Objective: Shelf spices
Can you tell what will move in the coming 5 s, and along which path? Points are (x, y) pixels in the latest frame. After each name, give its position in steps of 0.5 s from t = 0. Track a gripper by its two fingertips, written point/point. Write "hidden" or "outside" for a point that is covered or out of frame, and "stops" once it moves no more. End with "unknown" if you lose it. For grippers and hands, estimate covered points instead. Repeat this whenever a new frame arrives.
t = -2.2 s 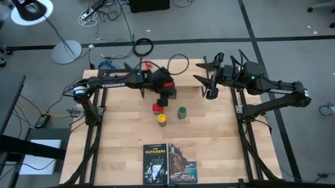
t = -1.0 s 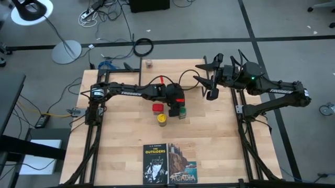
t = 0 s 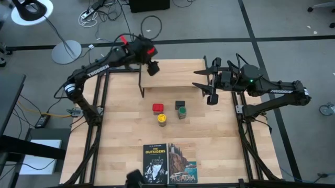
small pink spice jar: hidden hidden hidden hidden hidden (145, 63) hidden hidden hidden hidden (144, 110)
robot's left gripper: (153, 54)/(158, 62) (149, 54)/(155, 62) (148, 57)/(154, 65) (150, 62)/(153, 67) (151, 64)/(153, 68) (146, 66)/(149, 72) (141, 96)/(144, 101) (142, 105)/(144, 110) (144, 106)/(147, 111) (145, 107)/(148, 113) (146, 102)/(149, 108)

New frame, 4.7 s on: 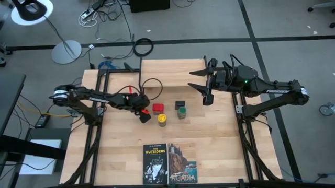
small pink spice jar: hidden (144, 110) (144, 110) (144, 110) (144, 110) (144, 110) (144, 110) (144, 110) (144, 110) (147, 102) (149, 82)
robot's left gripper: (145, 106)/(149, 112) (144, 97)/(147, 103) (119, 80)/(123, 88) (122, 87)/(126, 94) (136, 97)/(140, 104) (141, 102)/(144, 109) (143, 104)/(145, 112) (145, 106)/(147, 115) (145, 108)/(146, 113) (148, 98)/(149, 104) (148, 74)/(150, 79)
robot's right gripper: (188, 83)/(189, 73) (193, 78)/(195, 68) (214, 76)/(218, 66) (208, 83)/(211, 73) (206, 81)/(209, 72) (205, 82)/(208, 72) (205, 82)/(208, 73) (205, 83)/(208, 73) (205, 83)/(208, 73) (205, 83)/(208, 73) (205, 86)/(207, 76)

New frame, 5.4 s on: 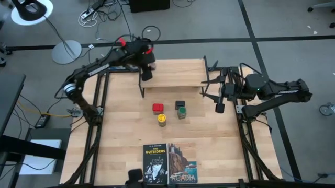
small pink spice jar: (152, 66) (151, 61) (148, 61) (147, 61) (147, 61) (147, 61) (147, 62) hidden hidden hidden hidden
robot's left gripper: (152, 63)/(154, 68) (151, 60)/(153, 65) (148, 59)/(149, 64) (147, 59)/(148, 63) (147, 58)/(149, 64) (147, 59)/(149, 64) (147, 58)/(149, 64) (149, 56)/(151, 62) (151, 56)/(153, 62) (154, 56)/(156, 63) (167, 68)/(167, 75)

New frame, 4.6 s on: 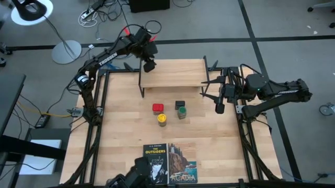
robot's left gripper: (155, 58)/(156, 65) (171, 74)/(170, 81) (176, 102)/(174, 109) (170, 110)/(169, 117) (183, 102)/(184, 110) (190, 100)/(191, 107) (186, 89)/(188, 96) (150, 81)/(152, 86) (144, 80)/(146, 85) stops
robot's right gripper: (200, 93)/(201, 83) (200, 93)/(201, 83) (200, 92)/(201, 82) (196, 93)/(197, 83) (195, 93)/(197, 83) (195, 93)/(197, 83) (195, 93)/(197, 83) (195, 93)/(197, 83) (195, 93)/(197, 83) (195, 92)/(197, 82) (190, 93)/(192, 83)

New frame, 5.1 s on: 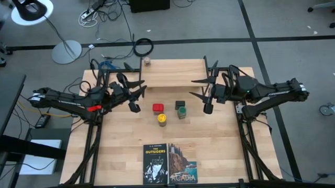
robot's left gripper: (144, 81)/(146, 85) (145, 81)/(147, 86) (145, 81)/(147, 86) (146, 81)/(148, 85) (148, 85)/(151, 92) (151, 90)/(154, 98) (151, 96)/(154, 106) (154, 99)/(157, 108) (165, 98)/(167, 108) (175, 100)/(176, 111) (176, 98)/(176, 108)
robot's right gripper: (189, 92)/(191, 82) (192, 81)/(195, 72) (193, 77)/(197, 70) (193, 80)/(196, 73) (192, 81)/(196, 72) (192, 85)/(198, 72) (192, 87)/(198, 73) (193, 84)/(199, 72) (194, 96)/(198, 85) (203, 109)/(207, 97) (206, 113)/(209, 101)

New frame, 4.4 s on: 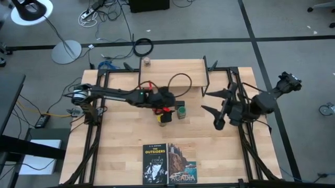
robot's left gripper: (174, 100)/(175, 110) (176, 99)/(176, 108) (176, 98)/(176, 108) (177, 100)/(177, 110) (178, 101)/(178, 110) (176, 97)/(178, 107) (179, 99)/(180, 108) (179, 101)/(180, 110) (180, 104)/(181, 108) (183, 99)/(183, 103) (181, 87)/(181, 92)
robot's right gripper: (202, 106)/(206, 94) (206, 111)/(210, 98) (206, 120)/(209, 107) (204, 124)/(207, 111) (202, 121)/(205, 108) stops

